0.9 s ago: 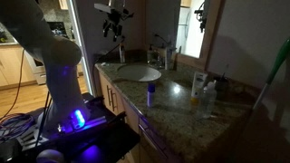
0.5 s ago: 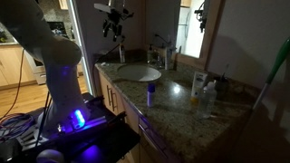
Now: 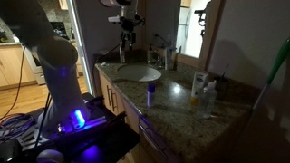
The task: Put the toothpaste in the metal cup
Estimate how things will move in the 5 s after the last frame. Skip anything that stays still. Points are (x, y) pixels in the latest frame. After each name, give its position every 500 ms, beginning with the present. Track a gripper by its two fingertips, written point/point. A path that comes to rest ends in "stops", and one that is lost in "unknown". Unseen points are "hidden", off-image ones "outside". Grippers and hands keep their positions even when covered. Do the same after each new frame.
gripper: (131, 50)/(124, 48) (149, 47)/(143, 44) (160, 51)/(155, 48) (175, 58)/(172, 53) (175, 68)/(176, 63) (179, 72)/(183, 67) (184, 79)/(191, 74) (191, 84)/(198, 78) (190, 87)/(198, 82) (192, 85)/(196, 82) (196, 82)/(196, 82)

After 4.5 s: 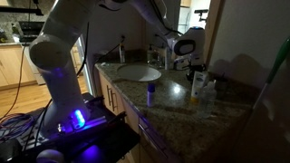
white toothpaste tube: hidden hidden hidden (197, 55) (198, 53) (199, 51) (201, 53) (211, 63) (215, 74) (216, 76) (216, 77)
gripper: (192, 85)/(196, 81) (195, 83)/(196, 82) (192, 75)/(193, 75) (189, 51)/(189, 51) (186, 45)/(186, 45) (193, 45)/(194, 45) (195, 48)/(195, 48) (206, 54)/(206, 53) (210, 58)/(211, 58) (213, 64)/(214, 64) (210, 70)/(217, 69)

